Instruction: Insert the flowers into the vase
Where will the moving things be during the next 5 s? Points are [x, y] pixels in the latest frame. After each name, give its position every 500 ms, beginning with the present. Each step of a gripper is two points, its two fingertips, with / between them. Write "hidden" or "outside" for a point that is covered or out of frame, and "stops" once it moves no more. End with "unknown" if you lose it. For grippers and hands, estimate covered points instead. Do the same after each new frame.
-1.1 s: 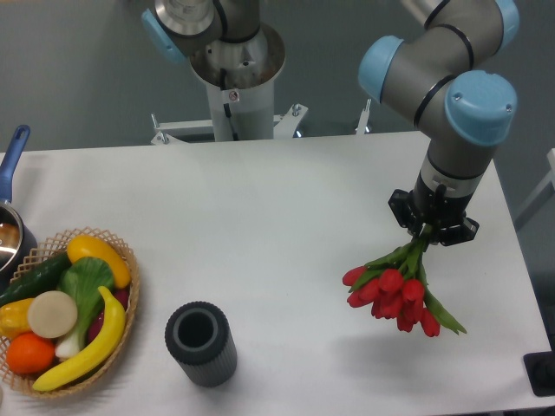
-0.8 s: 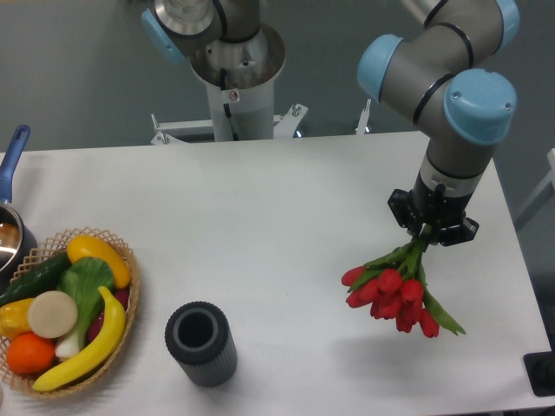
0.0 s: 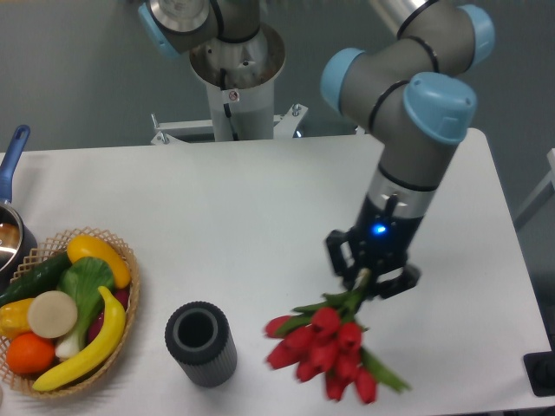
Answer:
red tulip bouquet: [330, 345] [198, 357] [95, 349] [90, 349] [92, 353] [103, 360] [112, 362] [131, 356] [153, 345] [176, 335] [185, 330]
gripper: [351, 307]/[351, 307] [229, 337]/[229, 337] [135, 343]/[135, 343] [113, 344]/[113, 344] [132, 350]/[132, 349] [141, 363]/[139, 361] [146, 363]/[143, 358] [154, 360]/[148, 352] [175, 357]/[165, 343] [197, 354]/[173, 322] [214, 340]/[176, 293]

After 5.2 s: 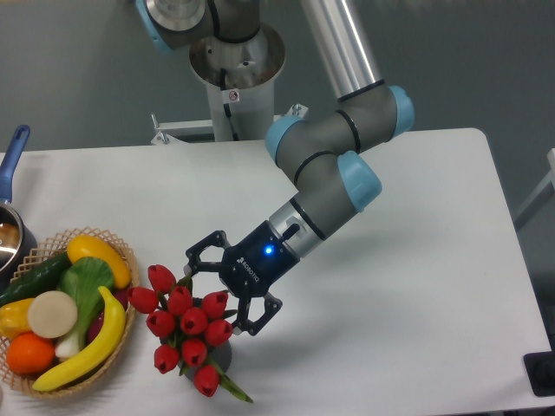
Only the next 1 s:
gripper: [215, 337]/[178, 290] [272, 321]/[228, 279] [368, 298]/[316, 277]

